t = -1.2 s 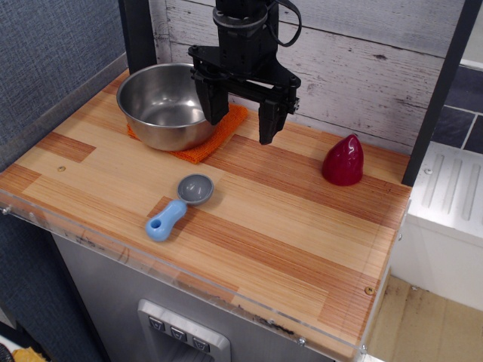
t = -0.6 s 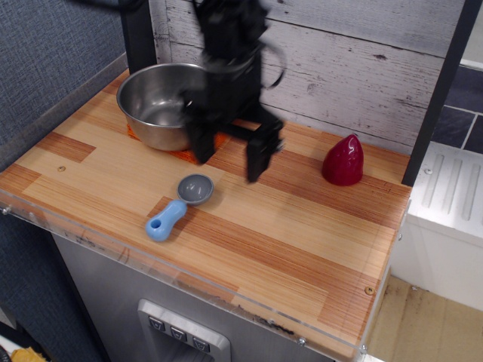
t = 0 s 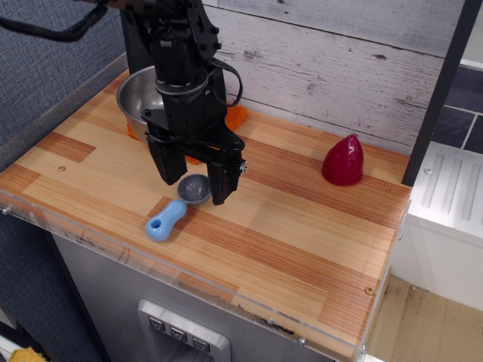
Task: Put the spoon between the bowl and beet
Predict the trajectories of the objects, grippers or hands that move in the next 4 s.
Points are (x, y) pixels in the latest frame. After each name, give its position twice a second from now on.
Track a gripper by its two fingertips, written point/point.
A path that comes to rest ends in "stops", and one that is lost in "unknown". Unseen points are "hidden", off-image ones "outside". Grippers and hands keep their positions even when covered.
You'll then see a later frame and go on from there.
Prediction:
gray spoon with blue handle: (180, 206) (180, 206) (180, 206) (182, 206) (193, 208) (253, 179) (272, 163) (258, 160) (260, 160)
black robot gripper: (172, 183)/(220, 203) (171, 194)/(213, 219) (163, 200)/(205, 228) (156, 212)/(194, 238) (171, 224)/(193, 239) (232, 196)/(255, 207) (249, 179)/(274, 189) (235, 170)/(268, 181) (239, 155)/(287, 170)

